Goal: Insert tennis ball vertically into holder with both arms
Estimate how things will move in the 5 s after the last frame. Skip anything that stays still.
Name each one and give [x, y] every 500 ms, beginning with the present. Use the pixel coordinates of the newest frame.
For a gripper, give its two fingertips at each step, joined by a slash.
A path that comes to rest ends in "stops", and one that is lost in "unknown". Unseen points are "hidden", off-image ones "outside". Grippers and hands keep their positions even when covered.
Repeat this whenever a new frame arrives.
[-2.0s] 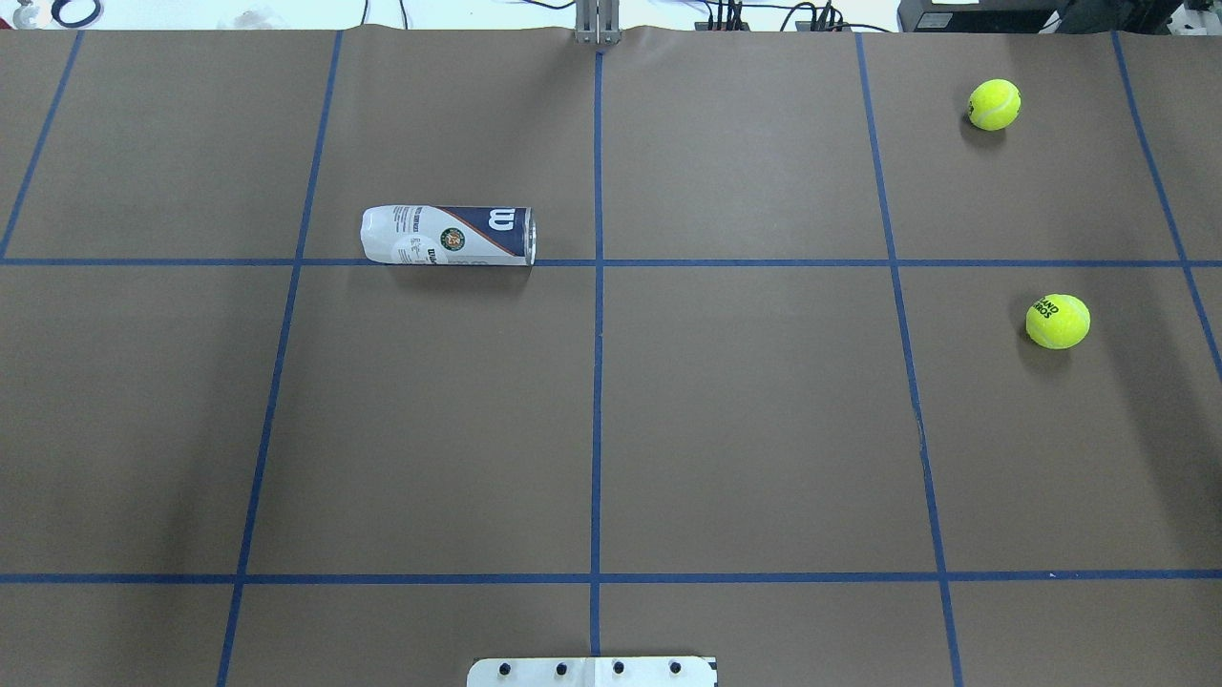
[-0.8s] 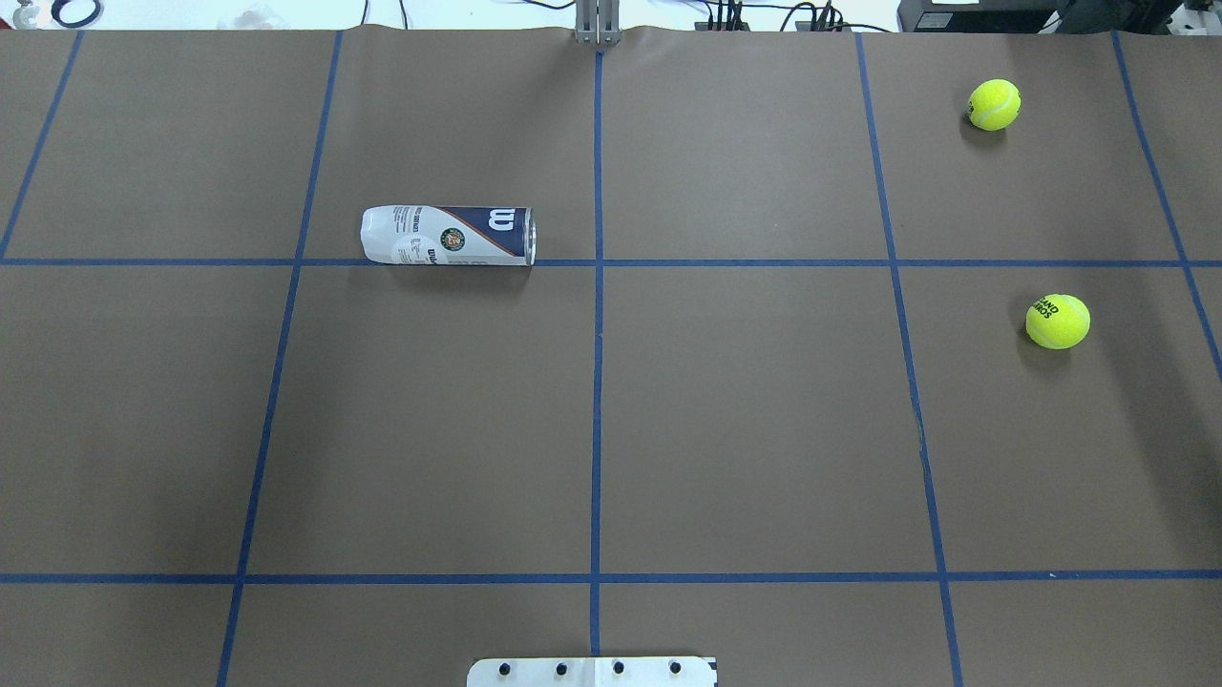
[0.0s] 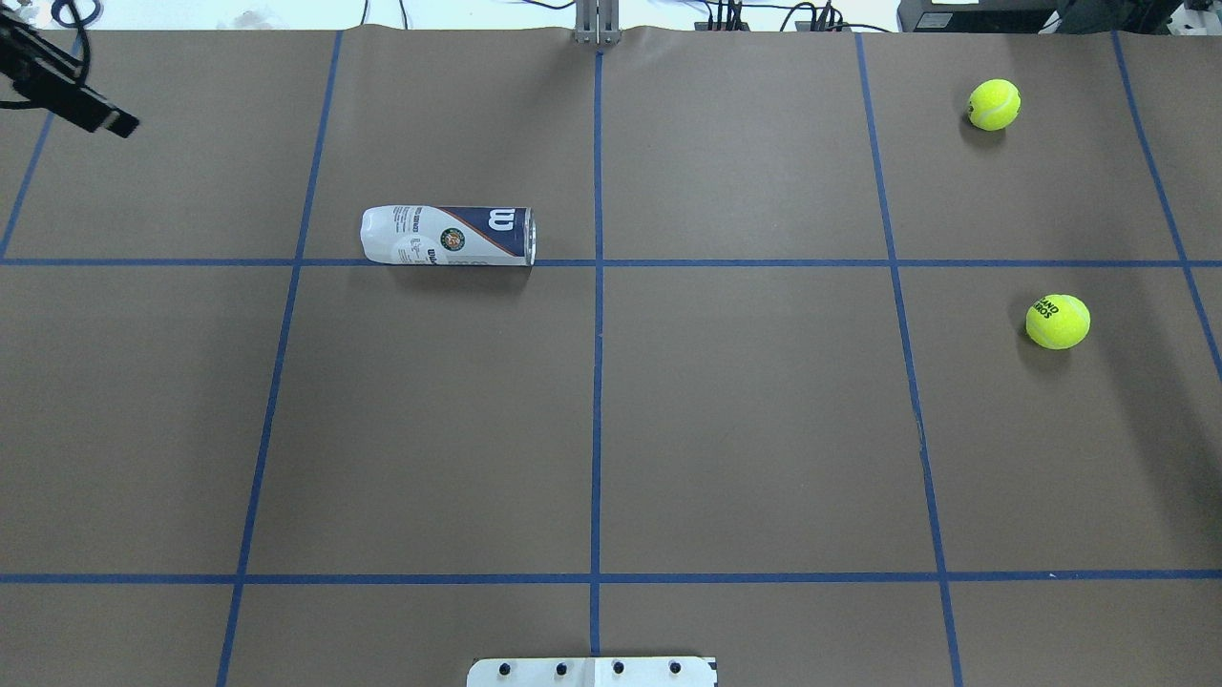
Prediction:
robot's left gripper: [84, 76]/[137, 129] [268, 103]/[318, 151] [343, 136]/[389, 187] [427, 133]/[464, 194] [506, 130]/[529, 196] [522, 130]/[532, 200] [535, 175]/[538, 243] [538, 199]/[539, 265] stops

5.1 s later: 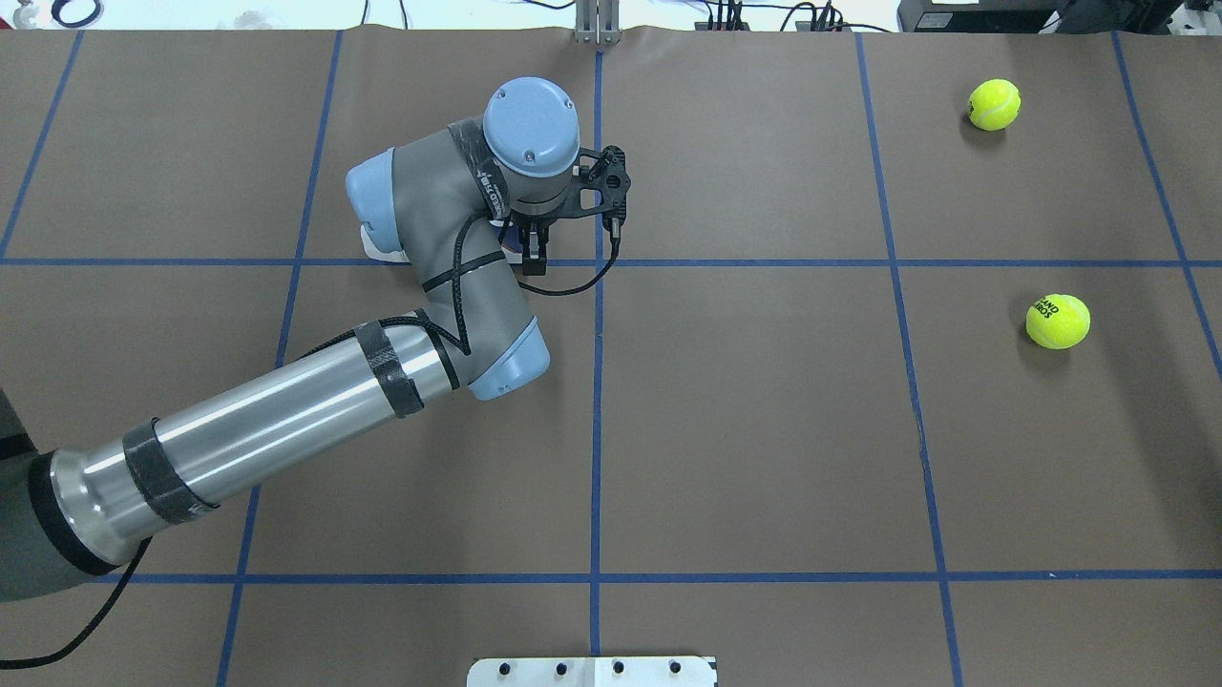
tennis ball can: [449, 235] [449, 235] [449, 235] [449, 235] [485, 215] [525, 192] [545, 181] [525, 190] [540, 230] [551, 247] [550, 258]
robot's left gripper: [533, 193]/[533, 258] [533, 199]/[533, 263] [532, 206]/[532, 269] [531, 210]/[531, 268] [551, 174]/[556, 230] [573, 117]/[605, 177] [552, 81]/[600, 133] [503, 117]/[544, 166] [517, 169]/[557, 215] [524, 191]/[563, 235] [536, 183]/[577, 230]

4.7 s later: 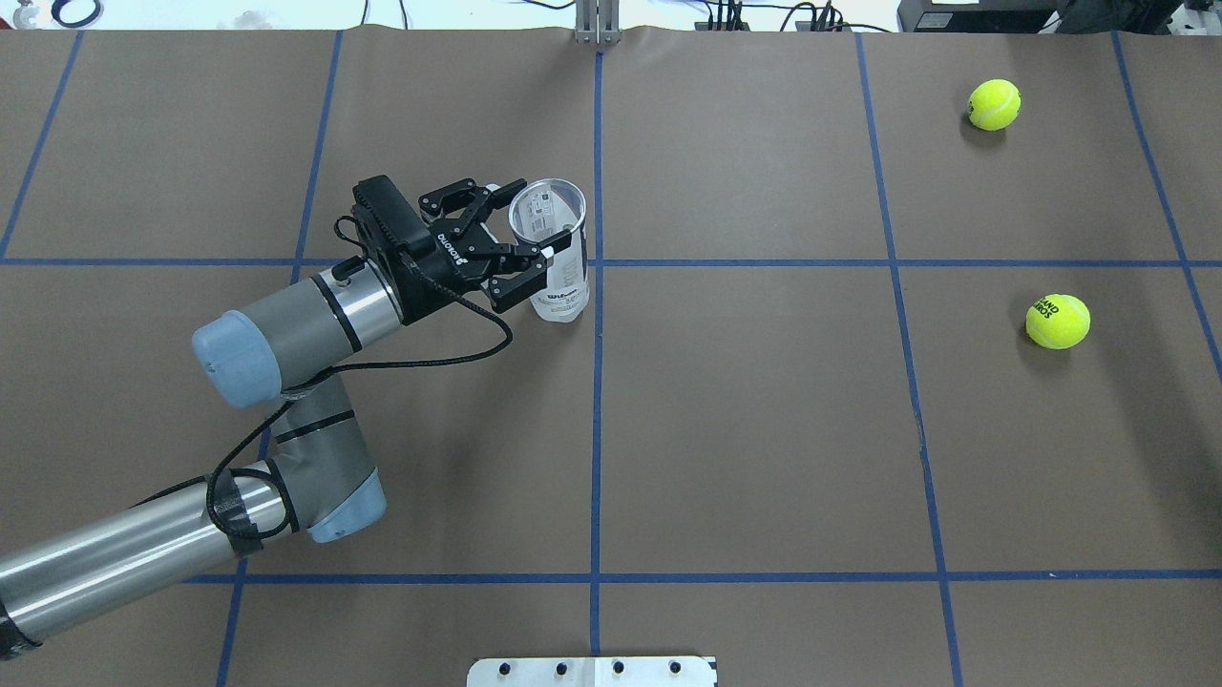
robot's left gripper: [530, 188]/[569, 233] [527, 182]/[576, 237] [530, 179]/[578, 235] [537, 149]/[590, 206] [438, 100]/[499, 153] [319, 101]/[377, 153] [299, 131]/[354, 182] [284, 175]/[335, 225] stops
robot's right gripper: outside outside outside outside outside [1135, 237]/[1209, 234] [1091, 306]/[1163, 294] [1066, 337]/[1135, 320] [1038, 334]/[1105, 316] [1028, 332]/[1093, 313] [1023, 314]/[1068, 298]

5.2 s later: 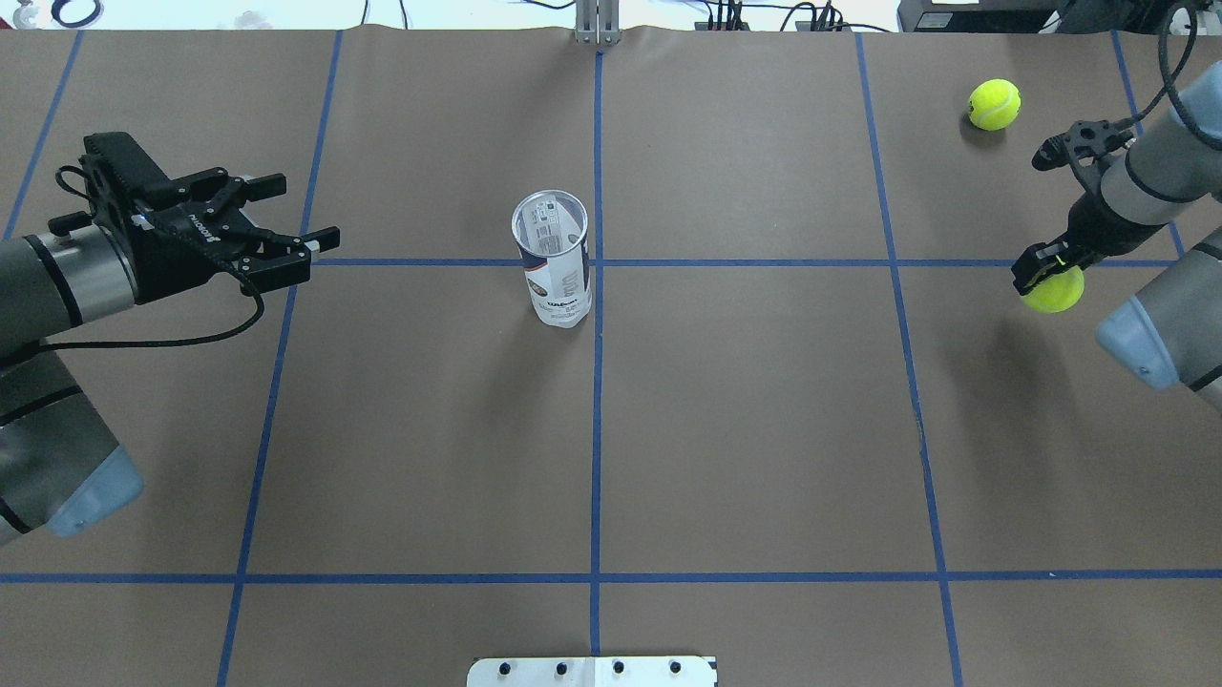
yellow tennis ball with logo: [1050, 284] [1014, 212] [961, 156] [900, 138] [866, 143] [856, 148] [852, 152] [850, 153] [848, 153] [811, 154] [765, 155]
robot's left gripper: [290, 186]/[339, 235] [348, 268]/[391, 315] [451, 303]/[498, 349] [502, 290]/[554, 332] [508, 286]/[560, 327] [524, 275]/[576, 317] [518, 261]/[571, 303] [533, 260]/[585, 301] [534, 255]/[587, 295] [535, 254]/[587, 295] [550, 251]/[603, 291]
robot's right gripper: [1022, 286]/[1067, 270] [989, 198]/[1034, 187] [928, 137]/[977, 139] [865, 126]/[917, 136] [829, 132]/[882, 144] [821, 138]/[875, 149] [818, 142]/[872, 152] [818, 142]/[871, 153] [817, 142]/[870, 152] [801, 140]/[855, 150] [763, 139]/[818, 148]

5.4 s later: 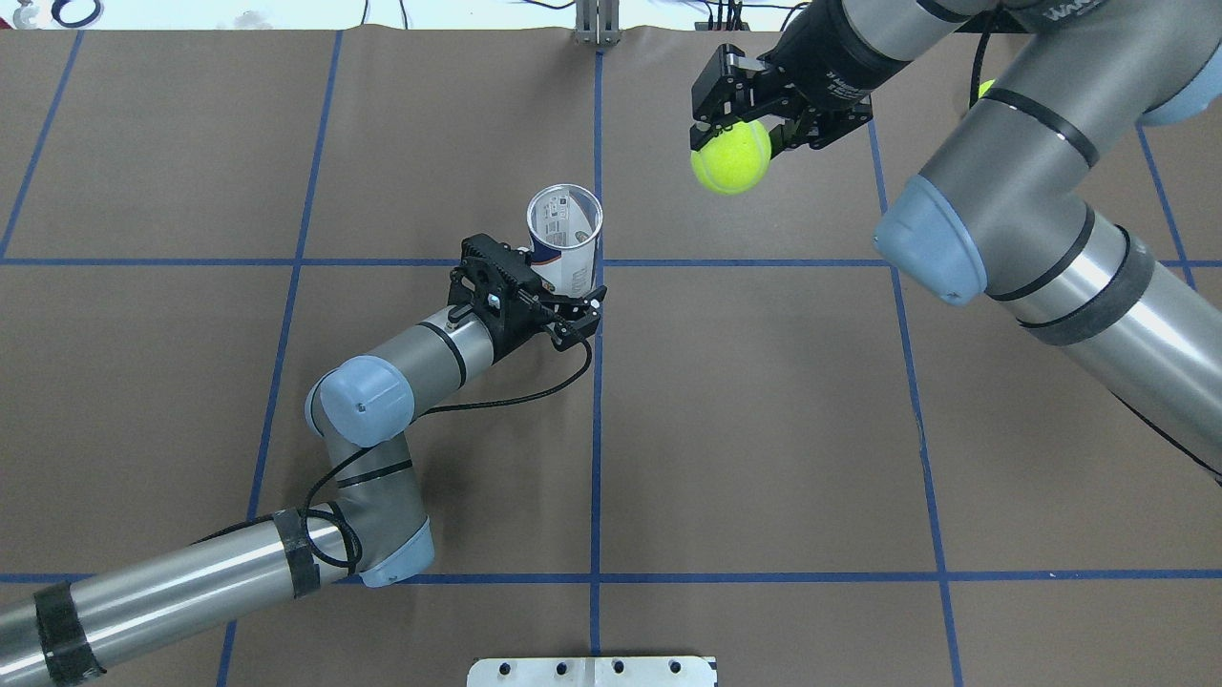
yellow tennis ball with logo: [731, 156] [643, 178] [588, 191] [578, 191] [568, 191] [565, 252] [565, 283] stops
robot's right gripper: [691, 144]/[749, 157] [604, 167]/[666, 180] [555, 179]/[617, 190] [541, 174]/[602, 183] [535, 181]/[595, 190] [523, 179]/[607, 190] [522, 175]/[607, 186] [604, 126]/[685, 135] [814, 71]/[889, 67] [929, 71]/[995, 58] [994, 86]/[1059, 65]

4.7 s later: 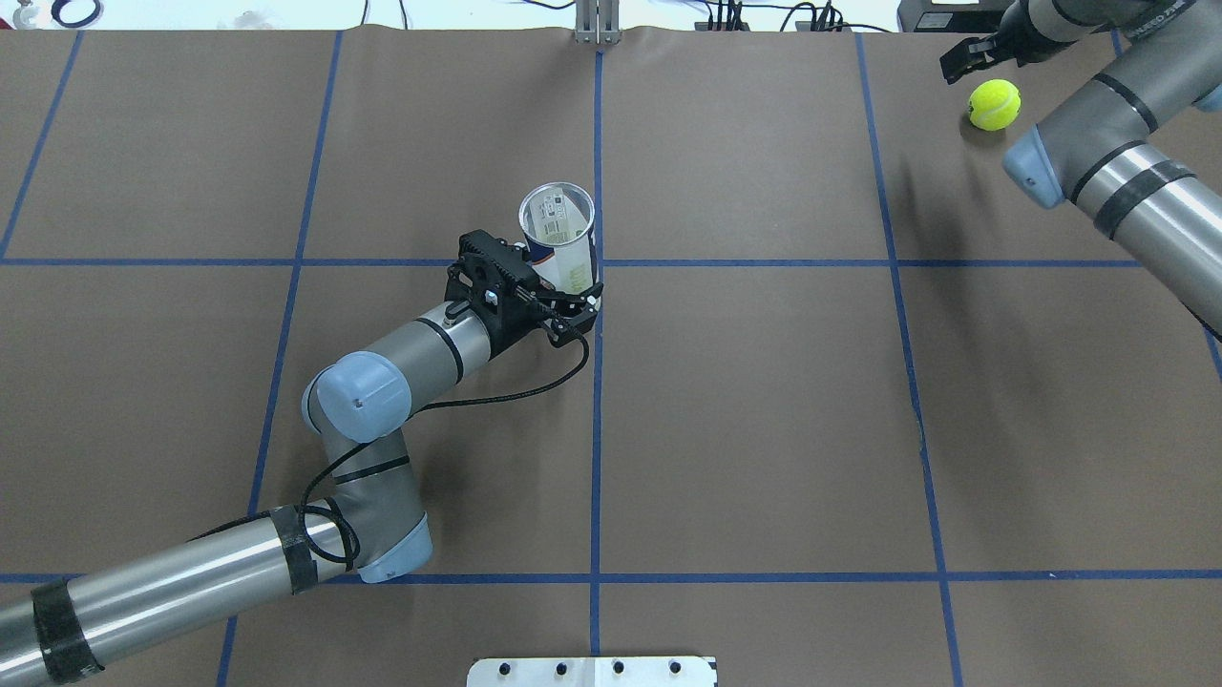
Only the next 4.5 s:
yellow tennis ball: [993, 105] [993, 105] [993, 105] [993, 105] [993, 105] [995, 104] [993, 92] [983, 59] [936, 30] [783, 55]
robot's right gripper: [955, 76]/[1020, 59] [999, 89]/[1065, 68] [978, 81]/[1043, 61] [963, 110]/[1026, 91] [975, 124]/[1039, 105] [974, 119]/[1036, 100] [980, 113]/[1025, 100] [968, 71]/[1013, 59] [912, 39]/[958, 34] [764, 50]/[812, 59]

